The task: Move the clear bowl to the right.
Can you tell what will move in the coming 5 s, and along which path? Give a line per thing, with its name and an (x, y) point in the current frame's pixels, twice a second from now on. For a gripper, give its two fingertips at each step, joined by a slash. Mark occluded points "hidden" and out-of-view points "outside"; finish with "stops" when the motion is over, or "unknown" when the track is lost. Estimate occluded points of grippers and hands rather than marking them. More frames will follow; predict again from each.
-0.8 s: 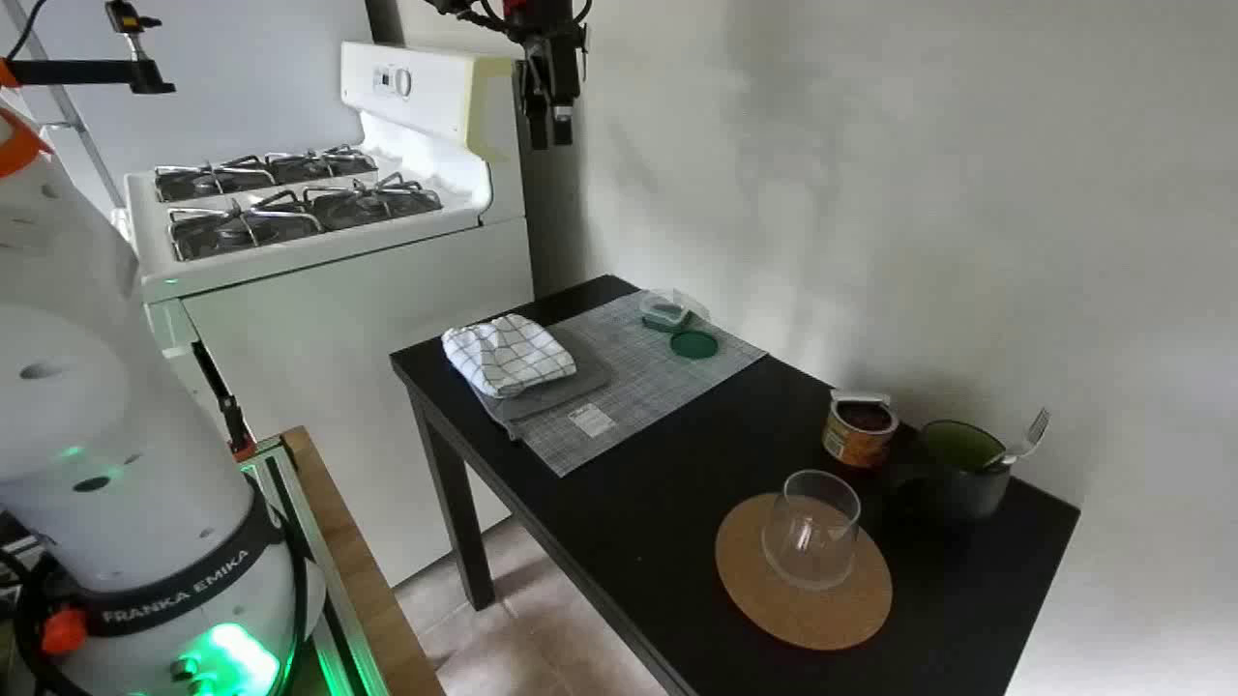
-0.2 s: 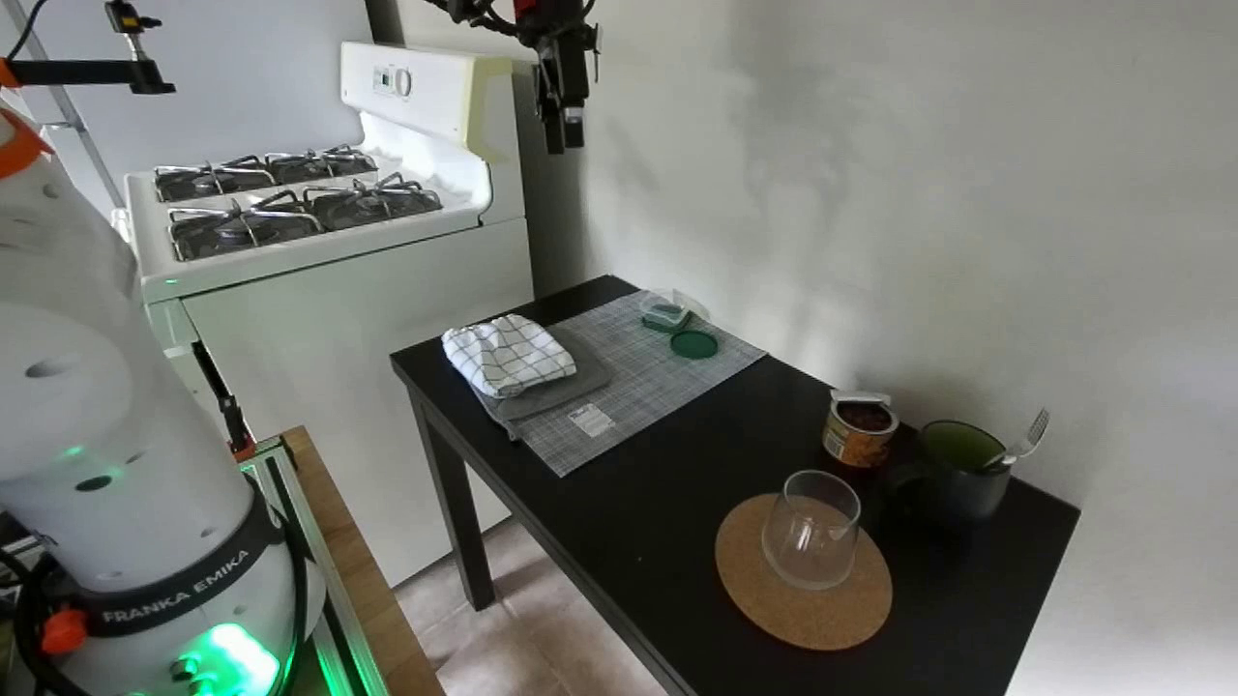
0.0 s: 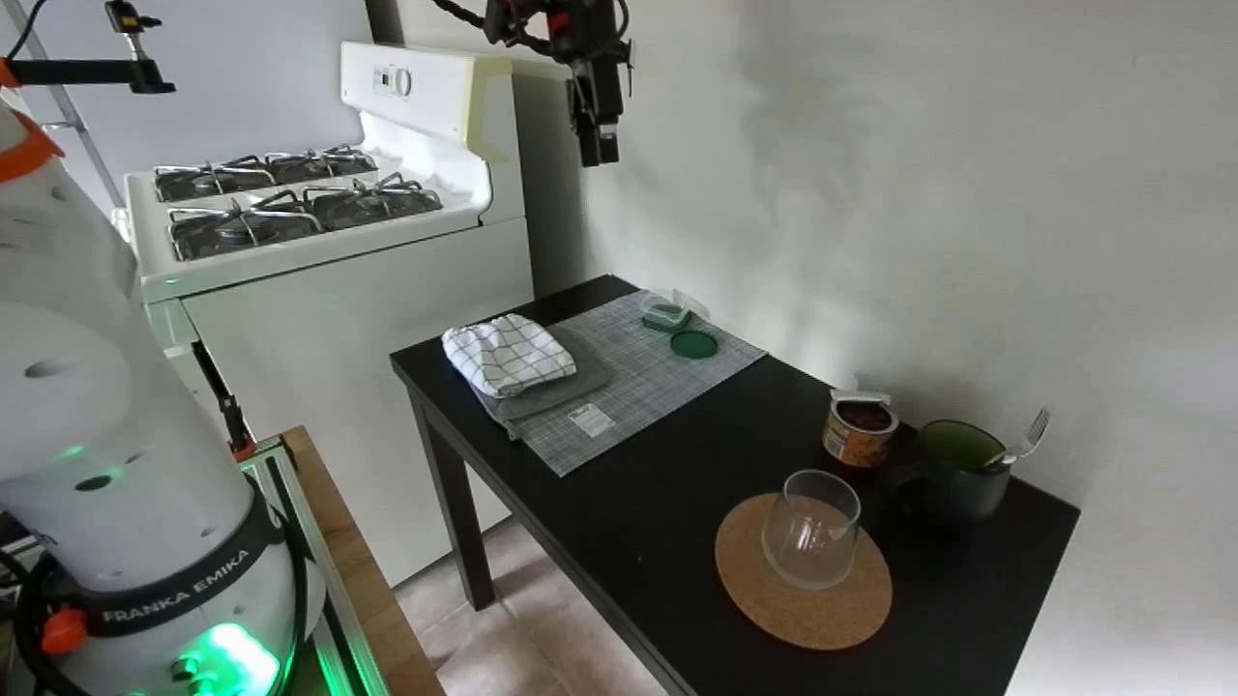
gripper: (615, 163)/(597, 167) (667, 192)/(642, 184) (687, 188)/(658, 173) (683, 247)/(656, 220) (661, 283)/(637, 253) (663, 280)/(639, 251) (655, 321)/(632, 293) (661, 332)/(647, 301) (659, 312)/(647, 281) (655, 316)/(643, 287) (665, 319)/(655, 291)

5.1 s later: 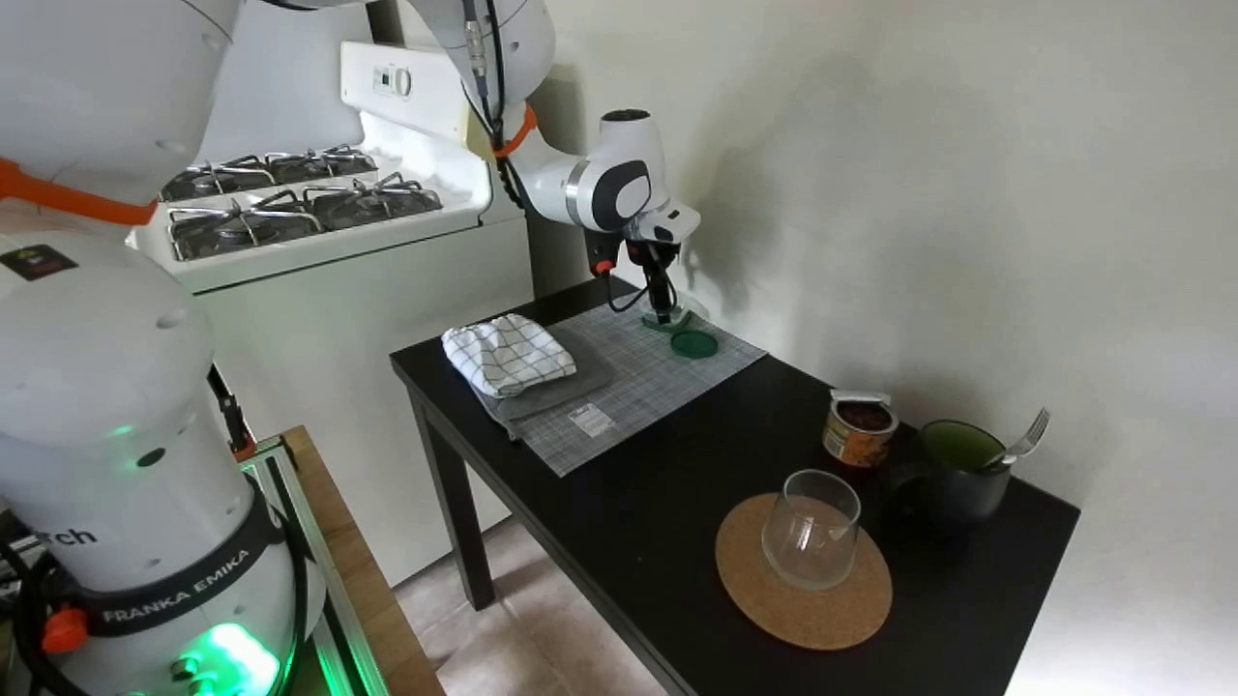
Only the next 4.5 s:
small clear plastic bowl: (673, 307) (673, 307) (667, 304) (672, 316) (684, 341) (706, 387) (727, 416) (754, 432) stops
gripper: (665, 321)/(656, 293) (664, 323)/(659, 305) (664, 319)/(664, 316) (671, 307)/(669, 305) (691, 359)/(691, 357) (707, 408)/(708, 405) (718, 429)/(719, 427) (738, 449)/(741, 446) (745, 440)/(748, 438) (737, 443)/(751, 431)

